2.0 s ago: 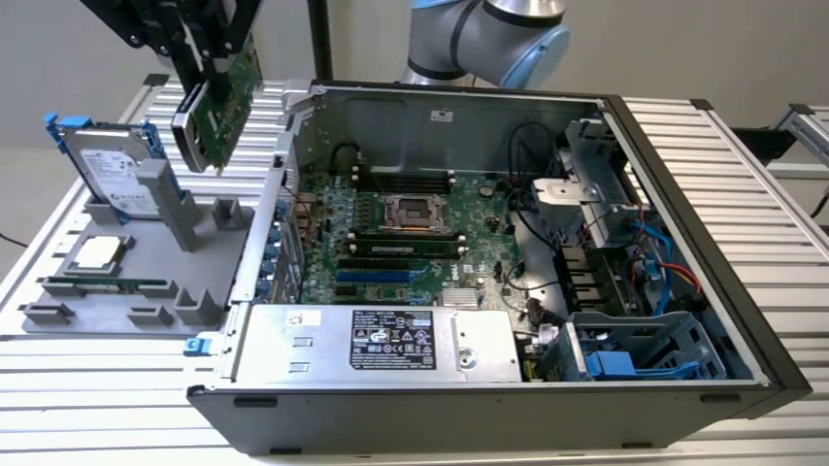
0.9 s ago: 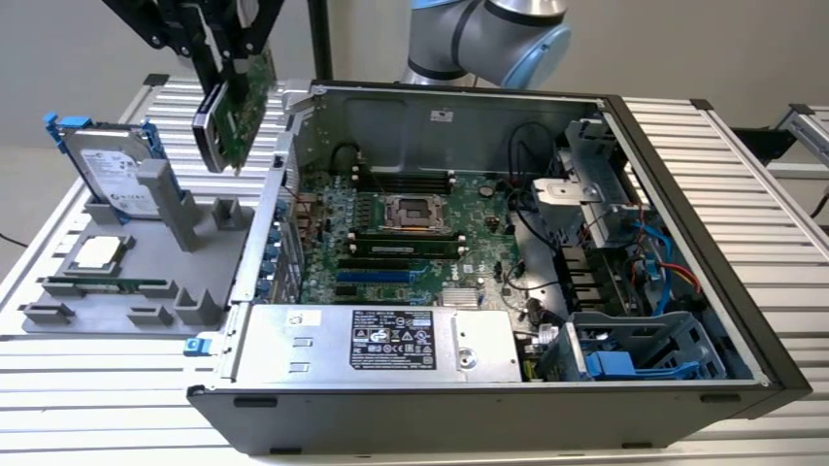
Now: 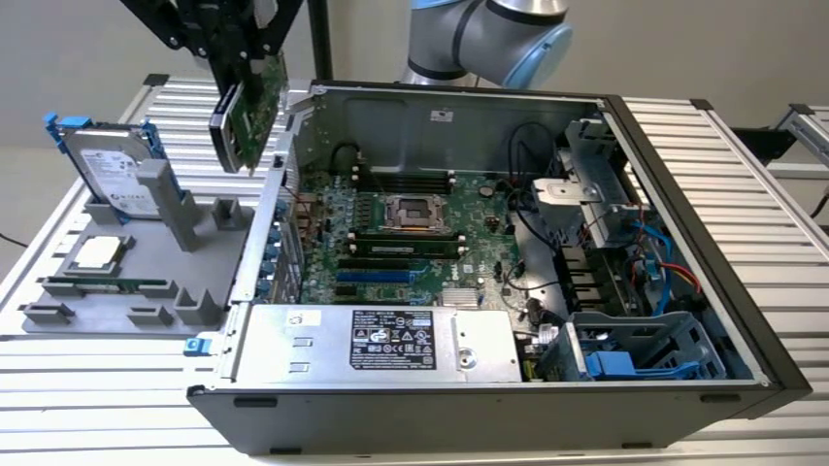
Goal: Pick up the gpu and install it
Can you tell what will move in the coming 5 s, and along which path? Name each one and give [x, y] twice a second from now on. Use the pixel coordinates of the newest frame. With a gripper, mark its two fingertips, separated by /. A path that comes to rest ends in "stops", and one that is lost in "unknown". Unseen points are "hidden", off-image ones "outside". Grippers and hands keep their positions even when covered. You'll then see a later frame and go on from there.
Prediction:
green graphics card: [251, 105] [258, 105] [268, 105] [278, 106] [288, 106] [299, 107] [310, 107] [320, 107] [331, 107] [342, 108] [353, 108]
gripper: [243, 97]/[243, 97] [252, 97]/[252, 97] [262, 97]/[262, 97] [272, 98]/[272, 98] [283, 98]/[283, 98] [295, 98]/[295, 98] [308, 99]/[308, 99] [320, 99]/[320, 99] [331, 99]/[331, 99] [343, 100]/[343, 100] [355, 100]/[355, 100]

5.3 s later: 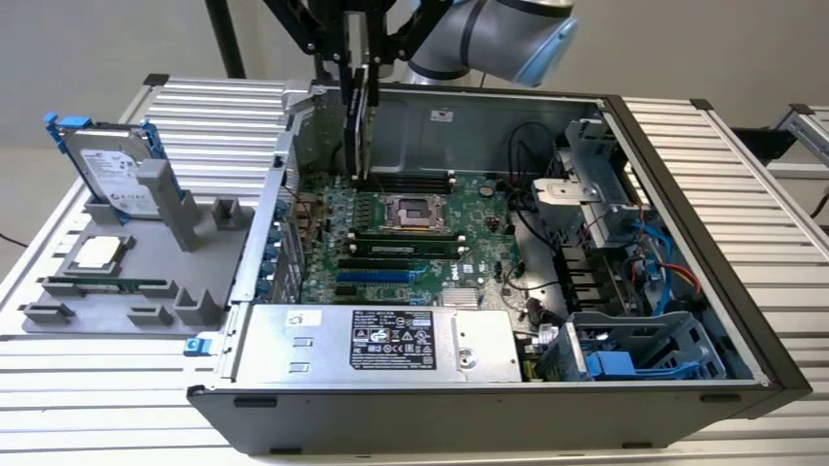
green graphics card: [360, 109] [371, 109] [381, 109] [392, 110] [402, 110] [412, 110] [421, 110] [429, 110] [433, 110] [436, 110] [440, 110]
gripper: [361, 100]/[361, 100] [373, 101]/[373, 101] [384, 101]/[384, 101] [394, 101]/[394, 101] [404, 102]/[404, 102] [413, 102]/[413, 102] [422, 102]/[422, 102] [430, 102]/[430, 102] [437, 103]/[437, 103] stops

